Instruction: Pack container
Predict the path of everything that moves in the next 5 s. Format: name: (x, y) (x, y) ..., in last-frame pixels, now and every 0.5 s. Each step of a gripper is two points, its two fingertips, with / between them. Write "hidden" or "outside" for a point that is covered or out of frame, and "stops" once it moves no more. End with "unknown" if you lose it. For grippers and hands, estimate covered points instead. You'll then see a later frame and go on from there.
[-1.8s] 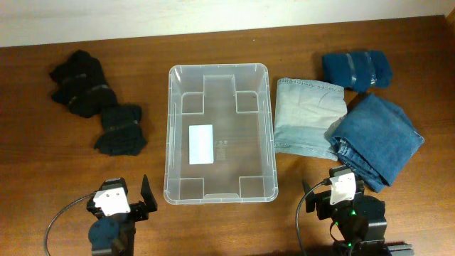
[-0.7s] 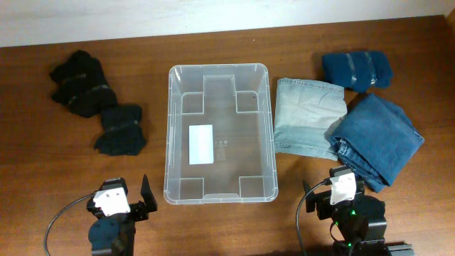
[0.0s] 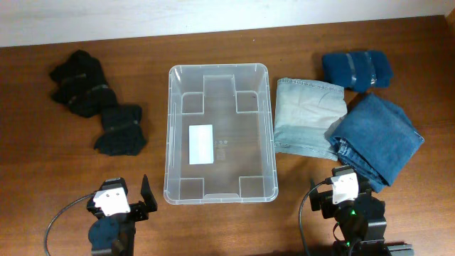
folded dark blue jeans: (376, 140) (376, 140) (376, 140) (376, 140) (375, 140) (375, 139) (367, 134) (378, 121) (316, 88) (244, 79) (210, 93)
folded light blue jeans: (309, 118) (309, 118) (309, 118) (309, 118) (309, 118) (309, 118) (303, 113) (299, 110) stops
left gripper: (118, 178)/(145, 175) (115, 177)/(143, 172) (126, 147)/(140, 160) (135, 124)/(138, 150) stops
right gripper: (311, 178)/(338, 169) (311, 168)/(341, 164) (336, 137)/(346, 149) (358, 114)/(352, 139) (369, 127)/(364, 146) (380, 140)/(375, 153) (380, 145)/(376, 154) (390, 125)/(387, 133) (327, 97)/(326, 105) (255, 90)/(255, 100) (220, 97)/(222, 106)

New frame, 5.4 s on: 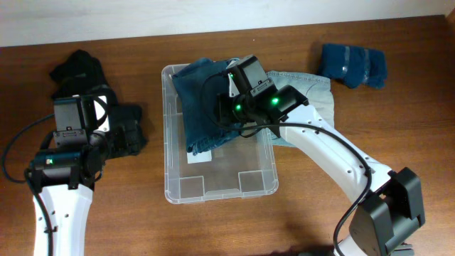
folded dark blue jeans: (210, 106) (216, 116) (216, 116) (216, 118) (217, 125) stops
folded light blue jeans: (299, 110) (299, 110) (299, 110) (299, 110) (299, 110) (299, 110) (299, 110) (297, 110) (306, 101) (323, 86) (309, 71)
right gripper: (217, 105)/(218, 114) (219, 99)/(221, 122) (215, 94)/(222, 113) (211, 92)/(221, 110) (207, 98)/(217, 114) (337, 59)/(332, 83) (335, 90)/(326, 110) (320, 103)/(313, 115) (321, 97)/(317, 105) (330, 79)/(328, 87) (317, 70)/(318, 77)

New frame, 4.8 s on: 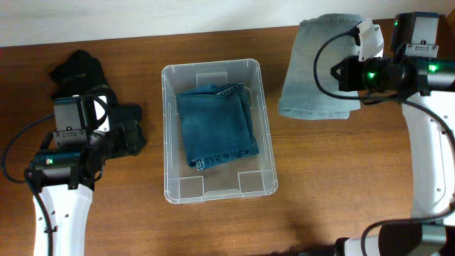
folded light blue jeans: (323, 69) (288, 75) (219, 105) (217, 132) (218, 149) (221, 151) stops
right gripper: (333, 68)/(333, 75) (294, 72)/(296, 80) (224, 101)/(227, 108) (212, 125)/(216, 132) (210, 144)/(219, 166) (208, 117)/(219, 139) (214, 117)/(227, 139) (214, 130)/(227, 151) (216, 129)/(229, 150) (217, 127)/(230, 147) (246, 108)/(255, 128)

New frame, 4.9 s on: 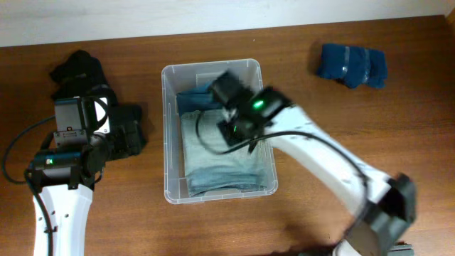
taped navy clothing roll: (353, 65) (353, 65) (353, 65) (352, 66) (350, 66) (348, 67) (333, 86) (323, 97) stops
right gripper: (218, 125)/(230, 145) (357, 39)/(353, 59) (367, 55)/(357, 72) (362, 60)/(352, 74) (360, 66)/(351, 77) (358, 71)/(351, 80) (322, 72)/(319, 87) (306, 77)/(301, 96) (312, 85)/(302, 102) (322, 92)/(311, 106) (328, 95)/(318, 106)

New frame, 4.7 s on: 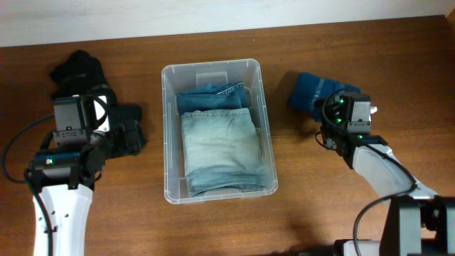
taped navy clothing roll: (323, 97) (322, 97) (322, 97) (283, 81) (228, 63) (219, 73) (209, 83) (214, 91) (214, 93) (214, 95) (212, 97)
right gripper: (329, 95)/(317, 107) (328, 95)/(318, 106) (327, 95)/(319, 104) (289, 88)/(287, 98) (237, 80)/(239, 90) (222, 83)/(221, 93) (207, 87)/(203, 97) (211, 79)/(201, 89) (200, 63)/(184, 68) (209, 83)/(205, 95) (213, 95)/(217, 112)

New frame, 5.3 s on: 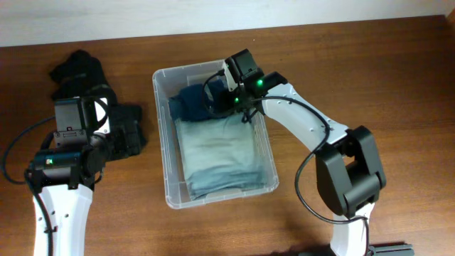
small taped black clothing bundle: (121, 130) (121, 130) (121, 130) (122, 130) (128, 131) (135, 122) (157, 127) (189, 165) (189, 157) stops
left gripper: (135, 124)/(138, 151) (133, 117)/(136, 144) (123, 114)/(126, 137) (118, 116)/(119, 133) (120, 122)/(121, 132) (122, 118)/(122, 127) (144, 124)/(145, 134) (180, 152)/(179, 161) (182, 142)/(182, 152) (200, 133)/(195, 149) (210, 129)/(204, 149)
right gripper: (212, 95)/(217, 112) (254, 71)/(256, 98) (288, 78)/(288, 105) (310, 82)/(307, 110) stops

